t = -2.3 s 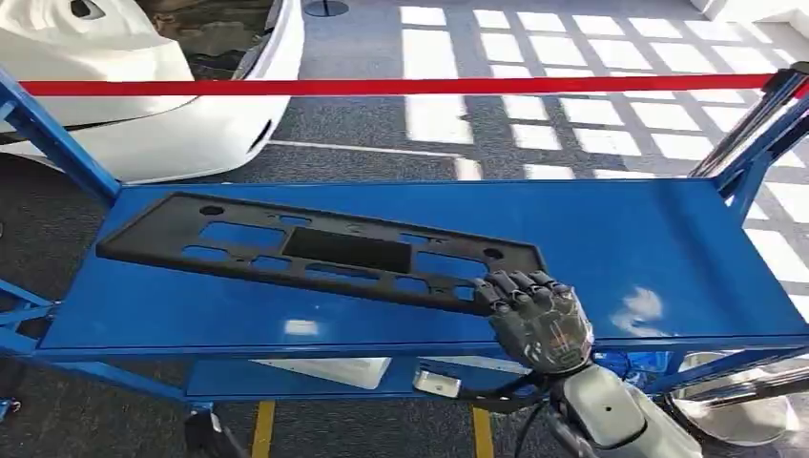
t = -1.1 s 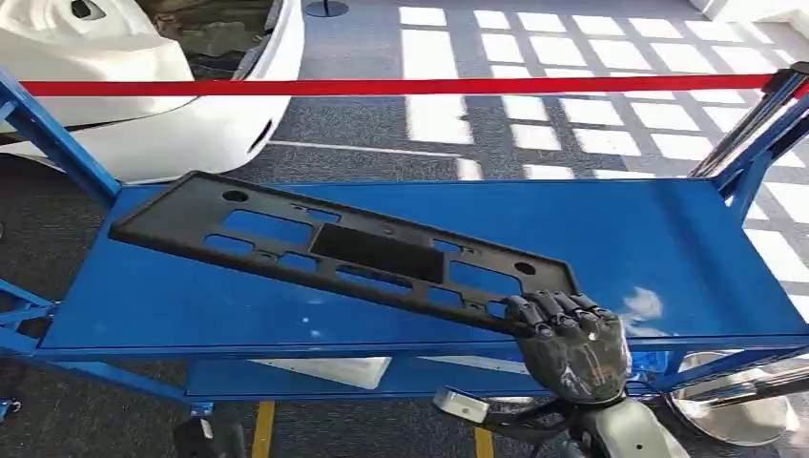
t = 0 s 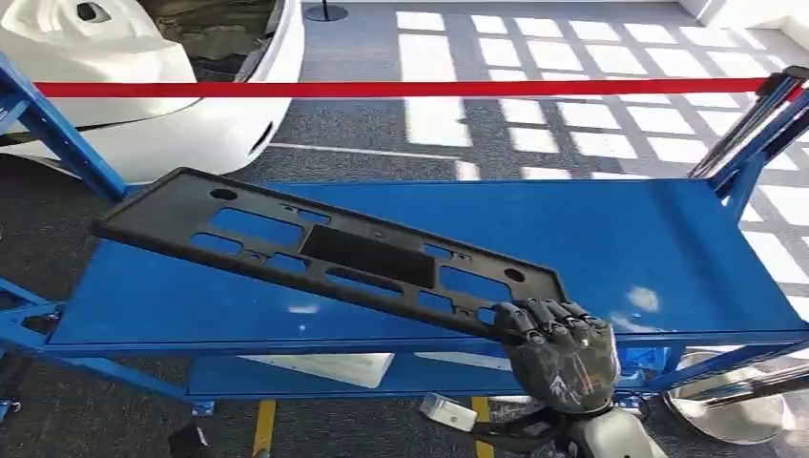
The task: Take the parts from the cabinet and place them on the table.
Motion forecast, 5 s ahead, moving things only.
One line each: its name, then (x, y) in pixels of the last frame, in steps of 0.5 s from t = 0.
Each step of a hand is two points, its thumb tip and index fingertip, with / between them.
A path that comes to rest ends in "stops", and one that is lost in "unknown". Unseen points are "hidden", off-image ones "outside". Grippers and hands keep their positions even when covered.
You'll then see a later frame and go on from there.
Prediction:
black license plate holder: (349, 254) (350, 250) (345, 253) (349, 251) (358, 250) (377, 247) (394, 241) (407, 228) (406, 221) (441, 209) (470, 204)
right robot hand: (514, 330)/(494, 307) (514, 328)/(495, 304) (512, 329)/(492, 305) (514, 328)/(495, 304) (520, 330)/(500, 306) (535, 333)/(515, 309) (548, 337)/(532, 311) (568, 338)/(555, 313) (580, 341)/(569, 318) (599, 340)/(592, 317) (612, 342)/(611, 319)

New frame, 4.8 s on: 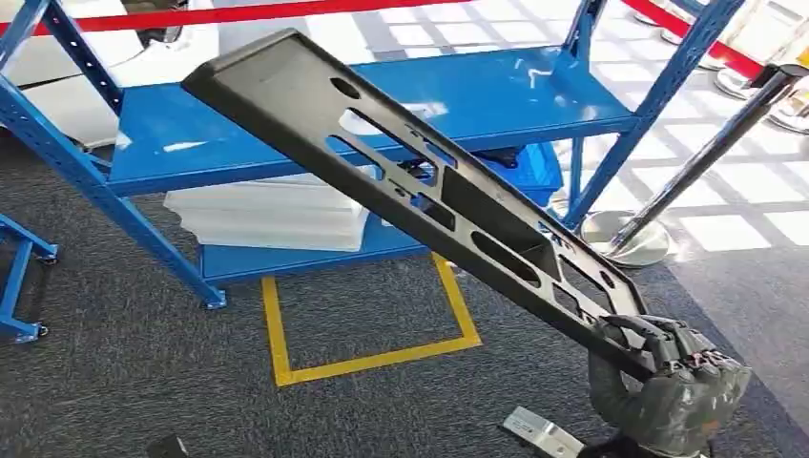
black license plate holder: (455, 206) (493, 201) (531, 204) (579, 200) (611, 202) (630, 203) (634, 205) (642, 210) (640, 214) stops
right robot hand: (604, 340)/(599, 319) (624, 345)/(628, 320) (650, 353)/(660, 331) (682, 361)/(698, 340) (705, 369)/(725, 347) (719, 373)/(743, 353) (724, 377)/(750, 357) (733, 378)/(759, 361) (731, 378)/(756, 362) stops

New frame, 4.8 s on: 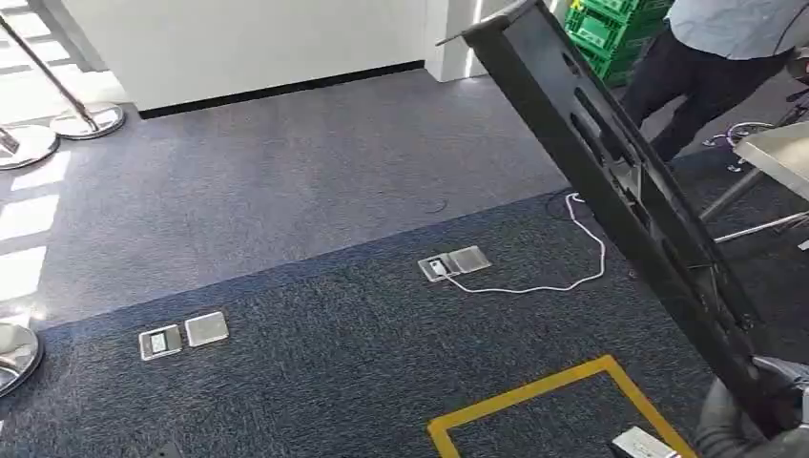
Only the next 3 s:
human hand: outside (709, 44)/(712, 54) (581, 27)/(585, 36) (493, 19)/(498, 29) (415, 22)/(422, 31) (337, 27)/(346, 35) (259, 32)/(269, 39)

